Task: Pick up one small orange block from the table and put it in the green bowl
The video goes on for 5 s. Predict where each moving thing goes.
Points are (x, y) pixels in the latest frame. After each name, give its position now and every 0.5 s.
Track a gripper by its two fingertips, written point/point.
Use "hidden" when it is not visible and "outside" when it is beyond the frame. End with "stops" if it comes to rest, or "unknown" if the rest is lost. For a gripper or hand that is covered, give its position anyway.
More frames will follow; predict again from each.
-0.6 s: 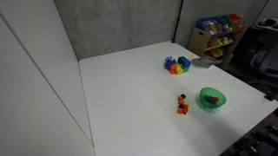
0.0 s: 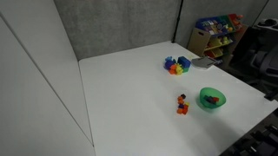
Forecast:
gripper: outside (261, 84)/(258, 94) (226, 83)/(223, 94) (204, 89)/(201, 100) (193, 97)/(191, 108) (190, 99)/(189, 110) (189, 105)/(188, 116) (184, 105)/(182, 117) (181, 106)/(180, 117) stops

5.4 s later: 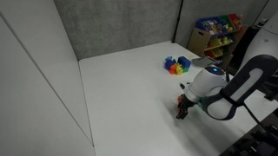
small orange block: (179, 111) (179, 111) (179, 111) (179, 112) (179, 106) (185, 94) (205, 82) (217, 86) (212, 99) stops
gripper: (179, 107)/(178, 118) (179, 107)/(178, 118) (179, 108)/(178, 119) (178, 112)/(177, 117) (177, 105)/(176, 108) (184, 93)/(183, 96) (205, 81)/(203, 83) (218, 84)/(215, 86) (221, 85)/(214, 90) (228, 77)/(218, 83) (238, 69)/(226, 74)

